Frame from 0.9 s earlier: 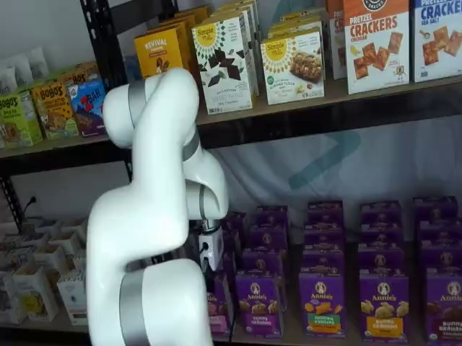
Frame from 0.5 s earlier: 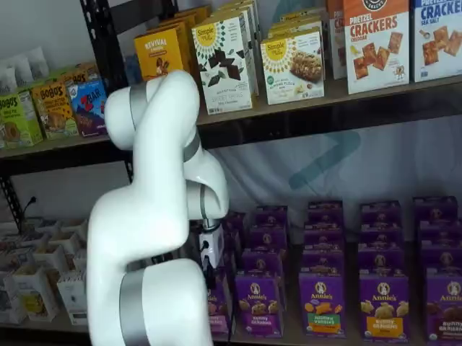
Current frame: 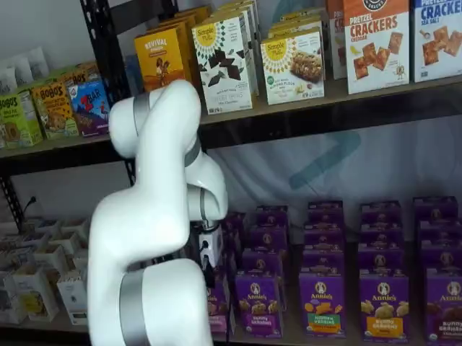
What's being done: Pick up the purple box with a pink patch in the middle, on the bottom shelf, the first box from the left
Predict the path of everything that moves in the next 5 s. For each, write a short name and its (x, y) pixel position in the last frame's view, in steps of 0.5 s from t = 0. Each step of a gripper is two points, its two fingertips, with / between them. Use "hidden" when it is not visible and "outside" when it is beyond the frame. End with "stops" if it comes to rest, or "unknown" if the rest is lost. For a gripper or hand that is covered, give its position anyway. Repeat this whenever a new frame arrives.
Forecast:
gripper: (210, 285)/(218, 264) (211, 288)/(219, 267) (210, 296)/(218, 276) (210, 300)/(217, 279) (210, 300)/(215, 284) (209, 300)/(215, 284) (210, 299)/(214, 287) (210, 299)/(214, 286) (211, 297)/(214, 289) stops

